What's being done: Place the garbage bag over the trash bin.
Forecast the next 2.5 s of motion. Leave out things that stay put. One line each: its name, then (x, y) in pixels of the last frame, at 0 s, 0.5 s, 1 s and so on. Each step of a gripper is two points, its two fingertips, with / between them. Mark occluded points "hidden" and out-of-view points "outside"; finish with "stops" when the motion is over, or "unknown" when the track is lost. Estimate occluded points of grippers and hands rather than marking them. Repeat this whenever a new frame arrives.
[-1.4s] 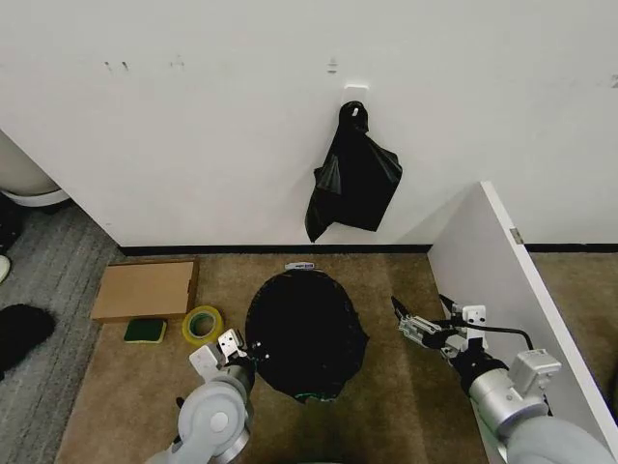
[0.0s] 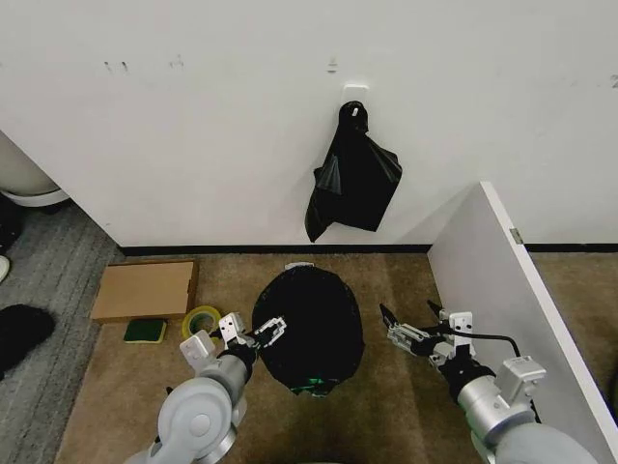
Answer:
robot's left gripper: (256, 333)/(286, 316) (235, 309)/(273, 300) (180, 317)/(234, 316) (158, 328)/(216, 325) (175, 326)/(233, 326) (170, 321)/(228, 320)
robot's right gripper: (425, 305)/(384, 308) (421, 293)/(380, 296) (453, 286)/(404, 290) (457, 294)/(404, 300) (454, 298)/(400, 303) (451, 298)/(397, 304)

